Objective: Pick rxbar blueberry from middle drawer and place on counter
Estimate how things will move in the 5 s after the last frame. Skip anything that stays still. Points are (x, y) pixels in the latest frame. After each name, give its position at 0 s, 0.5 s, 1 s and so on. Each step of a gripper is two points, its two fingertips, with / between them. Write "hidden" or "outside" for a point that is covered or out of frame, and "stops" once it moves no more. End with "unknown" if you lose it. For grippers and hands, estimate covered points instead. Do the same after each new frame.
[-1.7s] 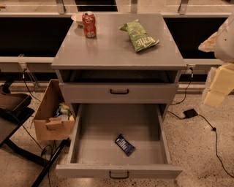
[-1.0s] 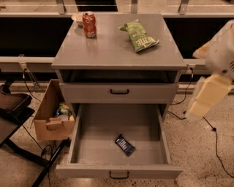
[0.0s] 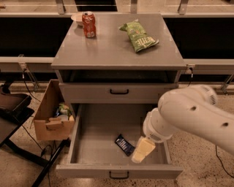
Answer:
robot gripper: (135, 161)/(148, 115) (133, 156)/(147, 111) (133, 151)/(148, 110) (134, 147)/(150, 113) (130, 149)/(144, 121) (122, 152)/(134, 127) (117, 156)/(130, 131) (115, 160)/(128, 135) (116, 159)/(128, 136) (117, 157)/(128, 136) (120, 155)/(128, 138)

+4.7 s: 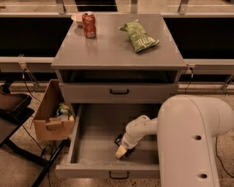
dark blue rxbar: (125, 145) (125, 144) (126, 143) (125, 142) (124, 143) (123, 144) (122, 146) (123, 147) (132, 144) (143, 130) (151, 108)
robot gripper: (118, 157)/(128, 137) (120, 153)/(128, 138) (123, 150)/(128, 140) (125, 148)/(128, 141) (123, 149)/(127, 141) (122, 150)/(126, 142) (121, 151)/(125, 144) (122, 152)/(126, 144) (131, 150)/(135, 142) (144, 136)/(147, 127) (152, 114)/(155, 106)

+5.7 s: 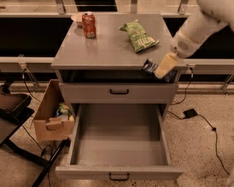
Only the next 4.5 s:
dark blue rxbar: (158, 71) (147, 51) (122, 36) (108, 38) (101, 44) (102, 46) (104, 50) (105, 52) stops
robot gripper: (158, 76)/(162, 67) (147, 57)/(150, 48) (123, 42)/(126, 33) (108, 43)/(111, 34) (101, 49)/(104, 41) (101, 49)/(104, 41) (102, 48)/(105, 40) (98, 48)/(112, 33) (107, 36)/(128, 16) outside

